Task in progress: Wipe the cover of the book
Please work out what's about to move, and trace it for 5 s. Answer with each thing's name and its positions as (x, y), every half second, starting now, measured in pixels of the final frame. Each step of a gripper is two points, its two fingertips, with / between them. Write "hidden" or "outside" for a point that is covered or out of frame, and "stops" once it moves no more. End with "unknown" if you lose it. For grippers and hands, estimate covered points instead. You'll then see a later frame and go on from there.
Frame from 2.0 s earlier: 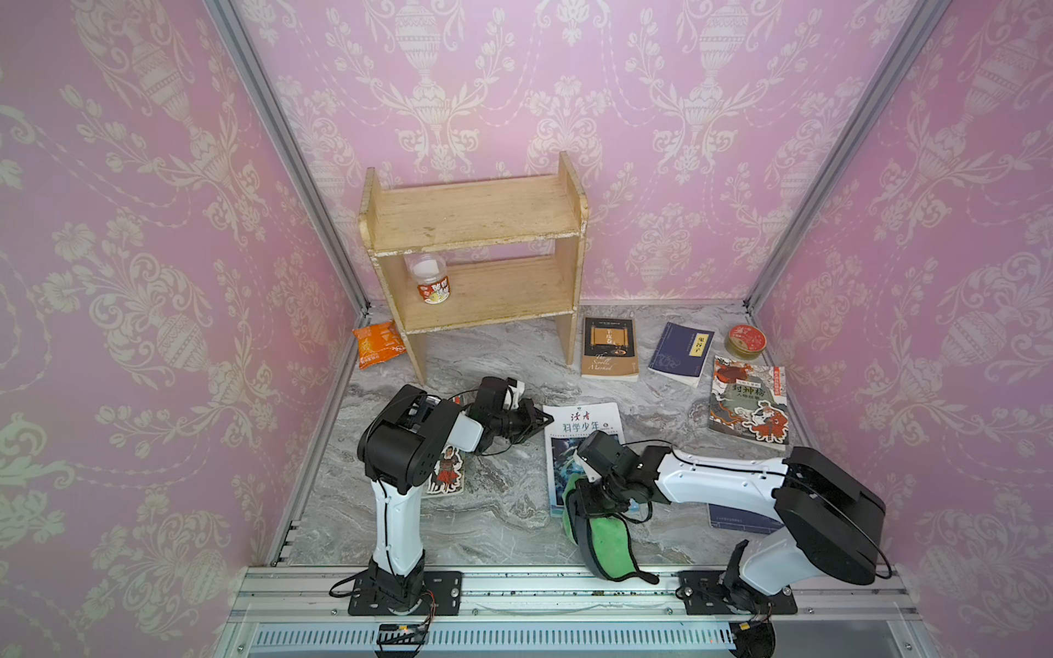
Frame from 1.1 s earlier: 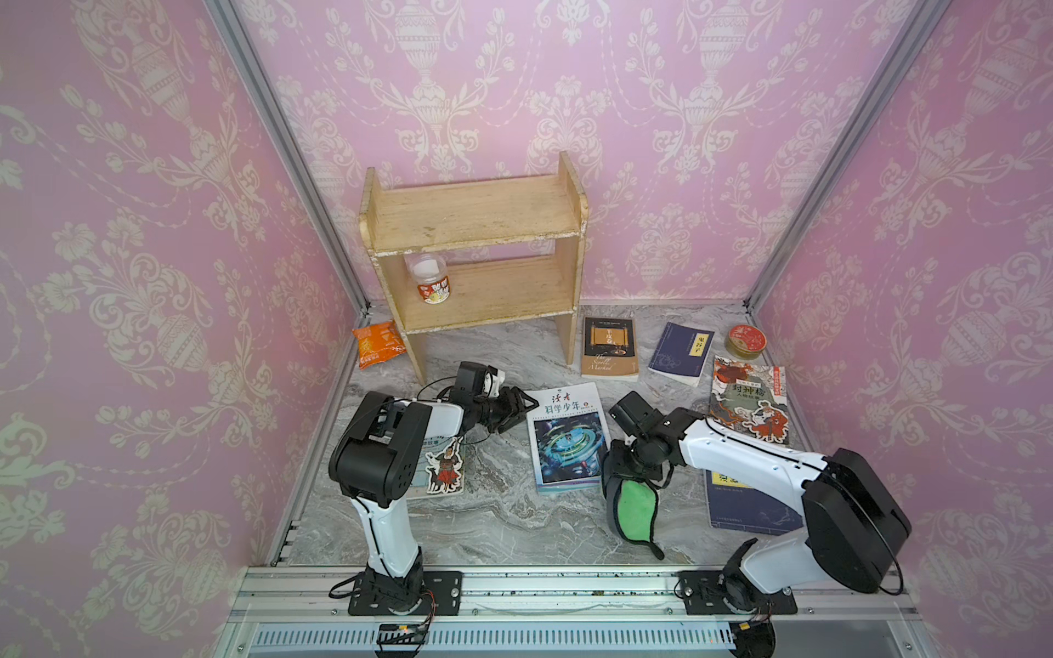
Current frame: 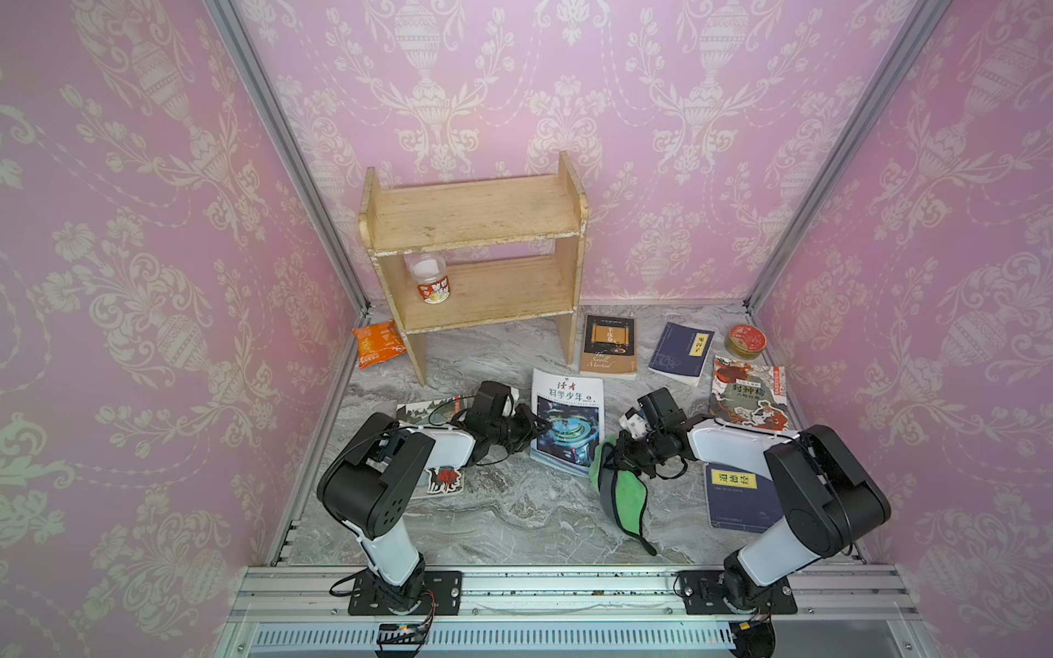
white and blue magazine: (566, 423) (563, 424) (564, 424) (541, 428) (501, 430) (459, 428) (442, 433) (434, 441) (425, 449) stops
navy book with yellow label: (754, 500) (754, 500) (754, 500) (754, 500) (754, 500) (754, 500) (753, 500) (752, 499) (751, 499) (726, 489) (698, 477)
green and grey cloth: (620, 489) (620, 487) (617, 487) (609, 469) (576, 455) (526, 456) (551, 468) (647, 491) (742, 514) (763, 512) (742, 500)
robot's left gripper: (547, 429)/(550, 425) (528, 432)/(532, 428) (532, 431)/(534, 429) (526, 433)/(527, 432) (470, 430)/(472, 429) (435, 436)/(437, 435) (412, 439)/(435, 429) (415, 435)/(454, 414) (475, 410)/(505, 393) (565, 416)/(596, 410) (595, 428)/(626, 422)
robot's right gripper: (603, 466)/(605, 467) (601, 465)/(603, 466) (600, 464)/(602, 466) (605, 455)/(607, 456) (551, 432)/(553, 432) (501, 437)/(503, 438) (482, 444)/(484, 444) (474, 444)/(476, 445) (553, 435)/(555, 435) (685, 423)/(687, 425) (799, 502)/(800, 505)

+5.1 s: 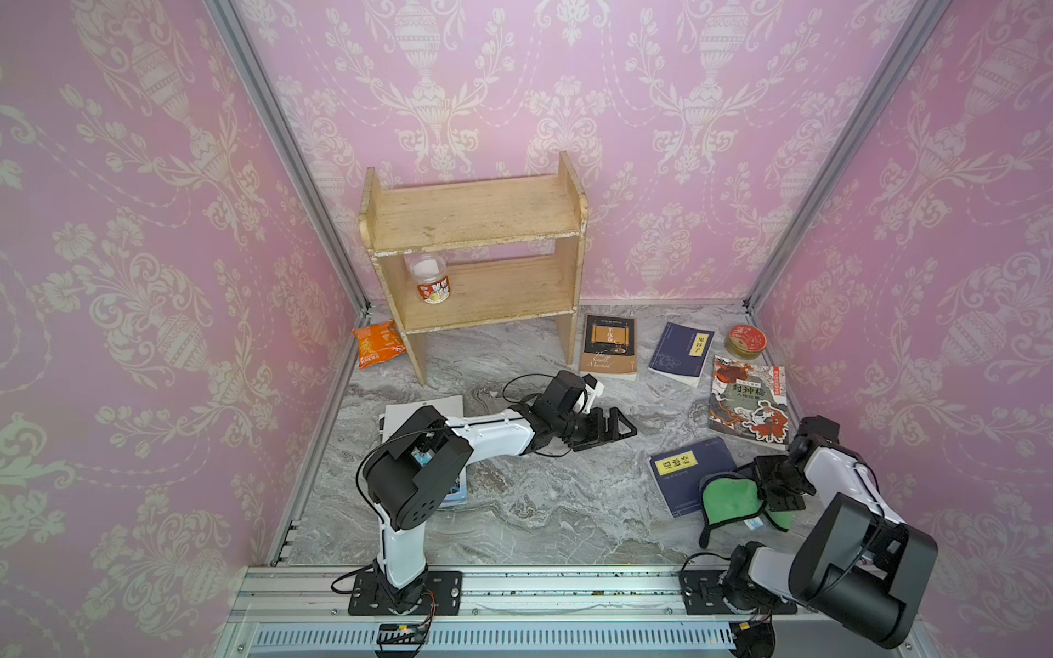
navy book with yellow label: (696, 475) (686, 474) (681, 476) (673, 477) (648, 470) (624, 463) (606, 460) (600, 464) (593, 467) stops
green and grey cloth: (740, 498) (739, 493) (726, 489) (712, 489) (700, 485) (688, 482) (677, 483) (668, 490) (659, 496) (649, 497) (636, 493)
robot's left gripper: (596, 429)/(626, 423) (599, 431)/(629, 425) (604, 439)/(633, 430) (628, 465)/(661, 461) (628, 476)/(662, 471) (595, 417)/(625, 406) (550, 450)/(585, 443) (567, 479)/(603, 473) (567, 463)/(602, 456) (559, 467)/(589, 455) (572, 481)/(593, 468)
robot's right gripper: (805, 520)/(806, 524) (812, 536)/(813, 539) (768, 496)/(768, 499) (753, 460)/(755, 463) (721, 467)/(723, 470) (684, 478)/(686, 480) (667, 426)/(669, 428) (645, 438)/(647, 439) (639, 471)/(641, 472) (633, 471)/(636, 472) (615, 463)/(617, 465)

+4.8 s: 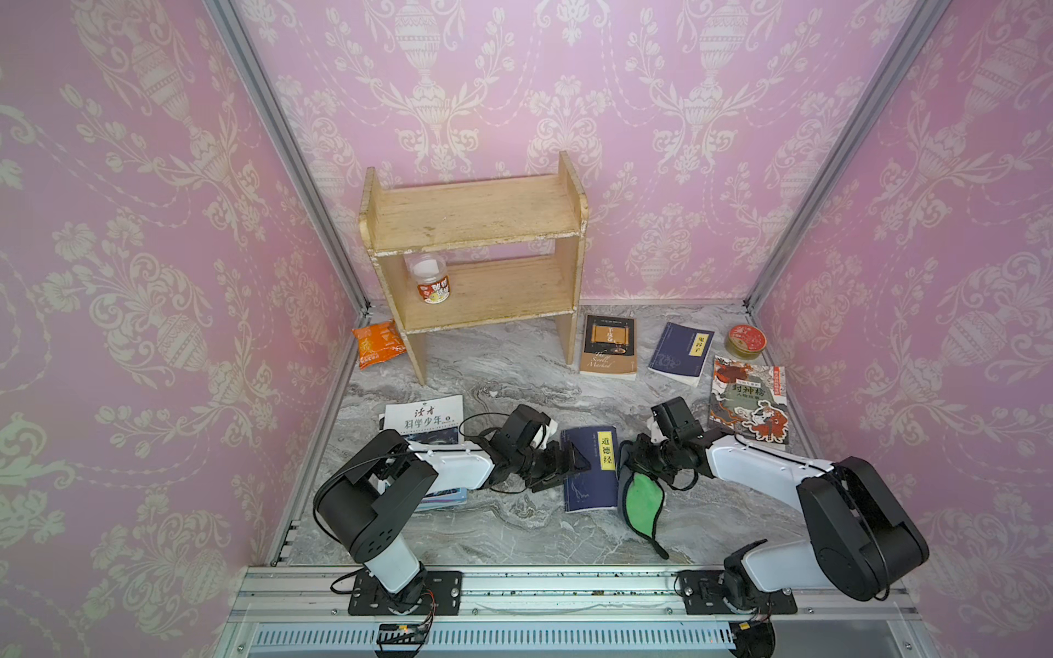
navy book with yellow label: (591, 467) (577, 462) (563, 466) (562, 469) (573, 473) (583, 476) stops
green and grey cloth: (642, 493) (627, 492) (626, 492) (624, 487) (621, 479) (618, 471) (608, 472) (585, 465) (591, 470) (601, 476) (606, 482)
robot's left gripper: (565, 482)/(590, 468) (581, 469)/(599, 455) (561, 482)/(575, 471) (547, 479)/(564, 468) (543, 475)/(546, 473) (566, 486)/(568, 485) (571, 488)/(573, 488) (571, 488)/(573, 487) (571, 487)/(573, 486) (560, 475)/(572, 470) (554, 436)/(564, 430)
robot's right gripper: (624, 466)/(627, 468) (613, 463)/(615, 465) (613, 462)/(615, 464) (613, 462)/(615, 464) (609, 463)/(611, 464) (603, 439)/(605, 439) (582, 443)/(584, 444) (580, 439)/(582, 440) (557, 441)/(560, 442) (597, 454)/(599, 455) (592, 452)/(595, 453)

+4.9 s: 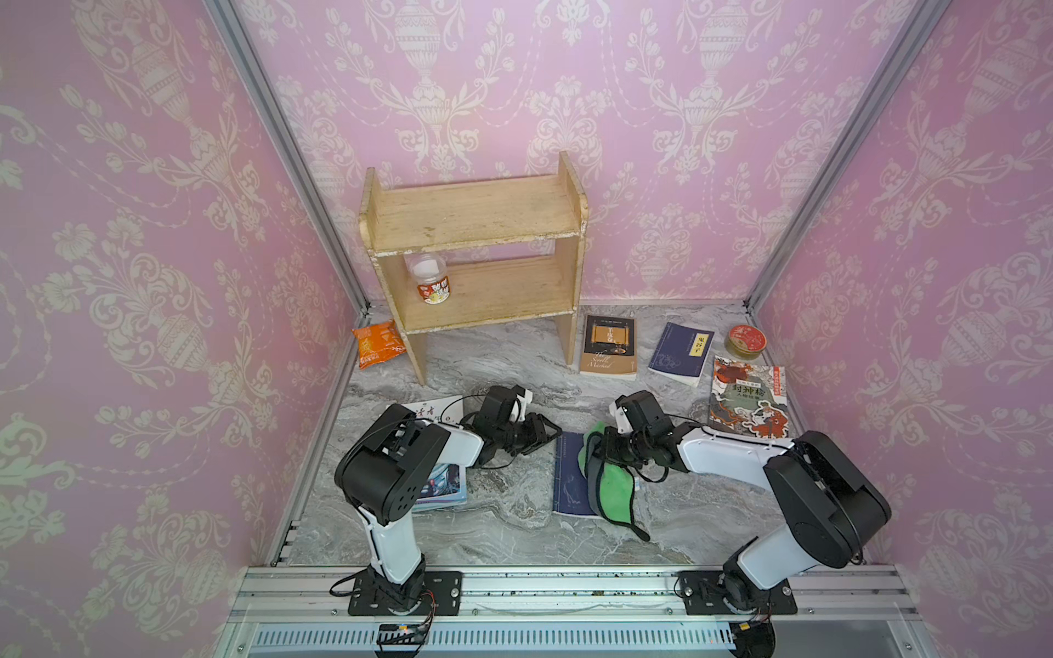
green and grey cloth: (609, 480) (597, 489) (586, 497) (596, 480) (609, 487) (618, 513) (591, 524) (620, 509) (628, 517) (627, 513) (624, 496)
robot's right gripper: (593, 453)/(595, 453) (589, 450)/(591, 451) (560, 476)/(562, 476) (571, 457)/(573, 457) (588, 465)/(590, 465) (592, 493)/(594, 493) (559, 508)/(561, 508) (603, 487)/(606, 488) (596, 450)/(598, 450) (616, 492)/(618, 493) (601, 446)/(603, 447)

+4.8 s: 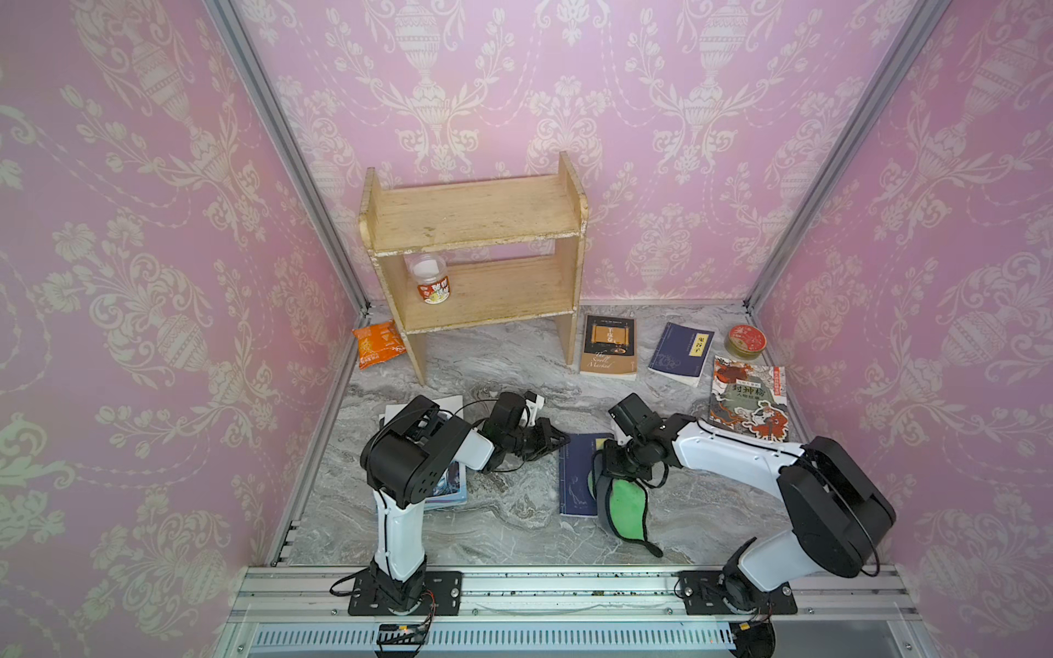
navy book with yellow label: (587, 475) (591, 472) (594, 469) (591, 468) (588, 465) (589, 463) (587, 463) (582, 465) (576, 467) (551, 454) (499, 438)
green and grey cloth: (620, 498) (629, 492) (636, 491) (636, 504) (625, 496) (591, 465) (576, 450) (572, 446) (588, 467) (615, 481) (560, 470)
robot's left gripper: (568, 441)/(570, 440) (569, 442)/(571, 440) (572, 437)/(576, 434) (570, 479)/(576, 473) (578, 497)/(580, 496) (576, 496)/(578, 494) (574, 500)/(576, 499) (568, 498)/(570, 496) (561, 500)/(563, 499) (536, 483)/(538, 482) (486, 468)/(490, 468)
robot's right gripper: (604, 471)/(607, 472) (619, 426)/(621, 428) (624, 475)/(627, 476) (621, 473)/(623, 474) (618, 470)/(621, 471) (561, 443)/(563, 444) (575, 450)/(577, 450) (562, 440)/(564, 440) (557, 450)/(559, 450) (606, 451)/(608, 452) (541, 448)/(544, 448)

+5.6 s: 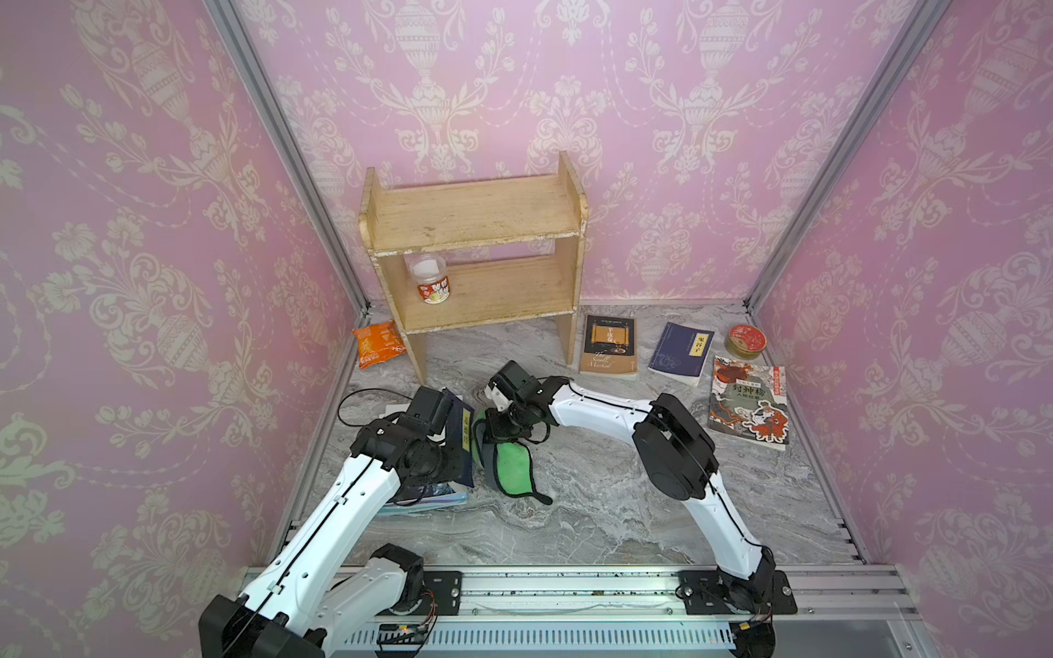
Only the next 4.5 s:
navy book with yellow label: (456, 441) (444, 449) (429, 458) stops
green and grey cloth: (508, 462) (500, 467) (498, 469) (548, 476) (621, 459) (651, 395) (644, 322) (633, 330) (623, 335) (620, 372)
orange and black book: (609, 347) (609, 347) (609, 347) (609, 347) (609, 347) (609, 347) (609, 347) (609, 347) (604, 353) (605, 400)
robot's left gripper: (449, 470)/(452, 470) (437, 469)/(453, 466) (403, 460)/(451, 448) (445, 442)/(483, 427) (531, 411)/(566, 410) (564, 416)/(597, 422) (561, 421)/(594, 429) (553, 430)/(584, 434) stops
robot's right gripper: (484, 439)/(486, 439) (472, 447)/(474, 447) (470, 448)/(472, 447) (511, 460)/(514, 460) (611, 448)/(613, 448) (655, 345)/(657, 346) (646, 293)/(647, 294) (630, 308)/(631, 310) (619, 313)/(620, 315) (608, 353)/(610, 354)

